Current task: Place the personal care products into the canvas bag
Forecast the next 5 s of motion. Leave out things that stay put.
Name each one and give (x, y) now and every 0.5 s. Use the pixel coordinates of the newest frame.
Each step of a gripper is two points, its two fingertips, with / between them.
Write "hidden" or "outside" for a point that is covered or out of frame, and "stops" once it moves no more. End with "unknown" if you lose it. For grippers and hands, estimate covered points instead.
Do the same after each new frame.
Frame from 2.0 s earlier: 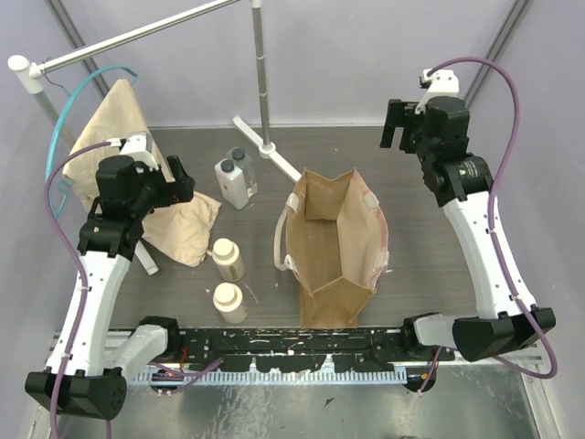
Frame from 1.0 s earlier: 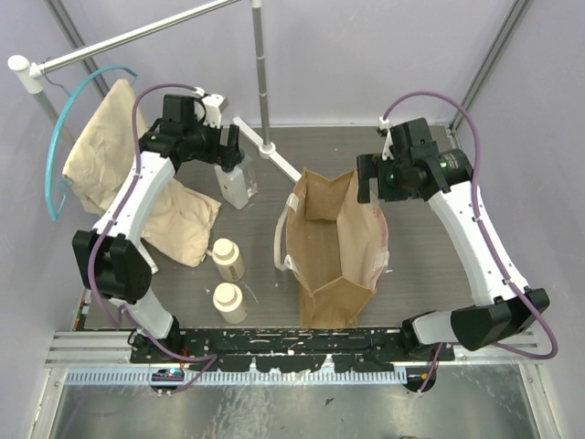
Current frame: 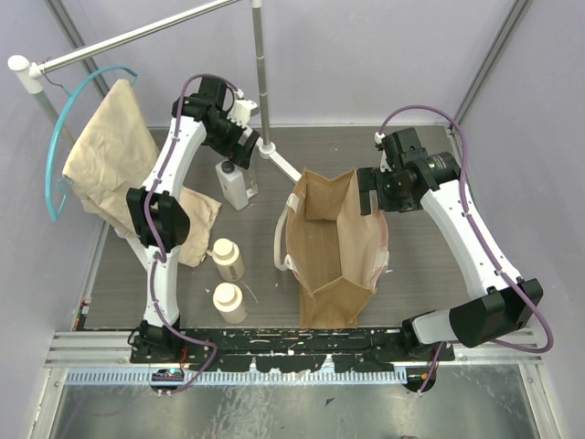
clear bottle with dark cap: (243, 172) (244, 173) (244, 173) (245, 172) (254, 147) (270, 144) (308, 195) (318, 190) (319, 196) (325, 201) (321, 202)
robot's left gripper: (227, 153)/(248, 167) (231, 162)/(251, 178) (234, 160)/(253, 176) (237, 162)/(253, 176) (241, 142)/(260, 153) (244, 115)/(265, 129) (292, 172)/(308, 191) (304, 168)/(328, 177) (304, 181)/(332, 186) (311, 187)/(339, 193) (304, 186)/(333, 193)
robot's right gripper: (363, 213)/(398, 210) (363, 213)/(398, 210) (364, 212)/(399, 209) (363, 212)/(399, 209) (363, 212)/(398, 208) (363, 214)/(398, 209) (365, 213)/(399, 207) (369, 209)/(404, 204) stops

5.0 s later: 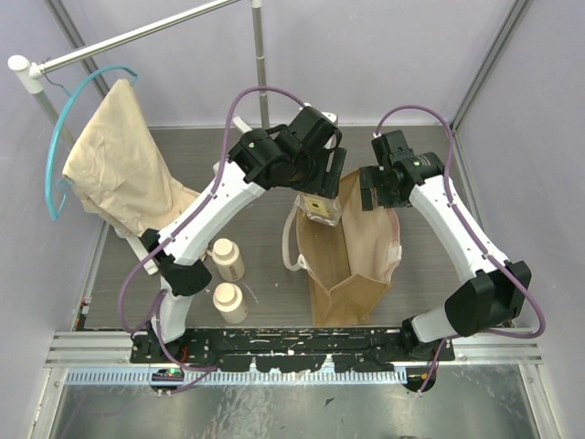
clear bottle with dark cap: (321, 201) (327, 208) (329, 211) (327, 202) (328, 205) stops
tan canvas bag: (345, 243) (345, 241) (346, 237) (343, 232) stops
robot's left gripper: (305, 184)/(334, 192) (311, 193)/(339, 200) (315, 200)/(342, 205) (315, 191)/(341, 195) (314, 199)/(340, 201) (314, 199)/(344, 201) (306, 184)/(339, 187) (273, 159)/(308, 154) (215, 148)/(248, 132) (190, 164)/(225, 167) (208, 162)/(234, 180)
robot's right gripper: (372, 208)/(407, 204) (379, 204)/(415, 202) (383, 195)/(420, 194) (384, 194)/(422, 193) (384, 193)/(422, 191) (386, 192)/(424, 189) (385, 192)/(422, 188) (381, 194)/(418, 189) stops

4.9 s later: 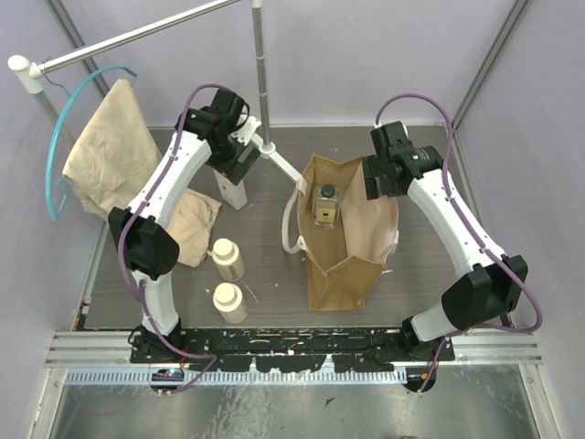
white bottle with dark cap: (230, 184) (230, 184) (229, 183) (229, 181) (230, 181) (238, 176) (294, 163) (320, 184) (325, 206) (325, 212) (325, 214)
robot's left gripper: (209, 164)/(235, 182) (209, 166)/(231, 184) (215, 167)/(235, 185) (219, 167)/(239, 184) (226, 170)/(237, 178) (229, 173)/(242, 180) (261, 126)/(275, 134) (314, 175)/(323, 189) (326, 195)/(332, 210) (325, 201)/(330, 217) (326, 206)/(329, 222)
robot's right gripper: (380, 194)/(416, 189) (377, 191)/(413, 186) (376, 190)/(411, 185) (375, 190)/(411, 186) (375, 191)/(410, 186) (374, 191)/(410, 186) (374, 191)/(410, 185) (375, 190)/(410, 185) (377, 188)/(413, 184) (379, 186)/(416, 183) (396, 177)/(434, 181)

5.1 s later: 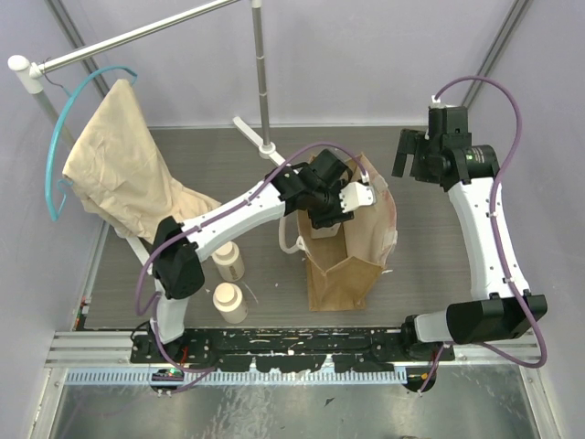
robot's left gripper: (327, 207)/(330, 223) (328, 212)/(331, 227) (328, 195)/(333, 226) (326, 176)/(335, 208) (275, 127)/(306, 150) (212, 181)/(249, 187) (189, 237)/(226, 239) (208, 247)/(242, 249) (209, 259)/(241, 262) (216, 262)/(241, 265) (214, 261)/(239, 264)

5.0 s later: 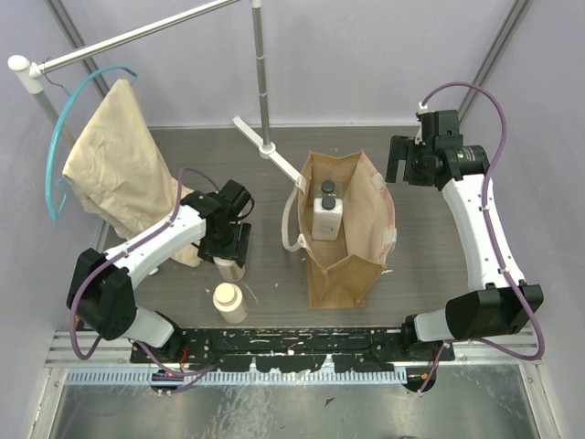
beige bottle: (229, 260) (230, 225) (245, 199) (279, 184) (312, 198) (331, 224) (334, 235) (334, 237) (333, 243) stops
robot's left gripper: (215, 262)/(240, 264) (216, 231)/(242, 233) (229, 200)/(255, 203) (260, 183)/(282, 188) (296, 184)/(314, 195) (326, 208)/(341, 226) (331, 217)/(344, 241) (331, 222)/(343, 245) (326, 225)/(341, 244) (328, 226)/(343, 245) (333, 223)/(351, 247)

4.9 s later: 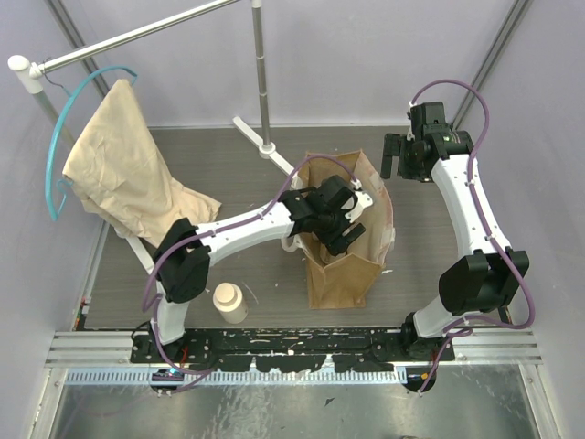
beige bottle: (230, 303) (230, 303) (230, 303) (230, 303) (230, 303) (230, 303) (230, 303) (230, 303) (230, 303) (230, 303) (261, 246)
robot's left gripper: (329, 229)/(344, 249) (346, 186)/(367, 212) (263, 195)/(294, 216) (205, 261)/(241, 272) (209, 288)/(242, 298) (213, 297)/(245, 306) (216, 299)/(241, 306) (217, 299)/(241, 306) (215, 299)/(242, 306) (217, 300)/(241, 307) (248, 245)/(273, 255)

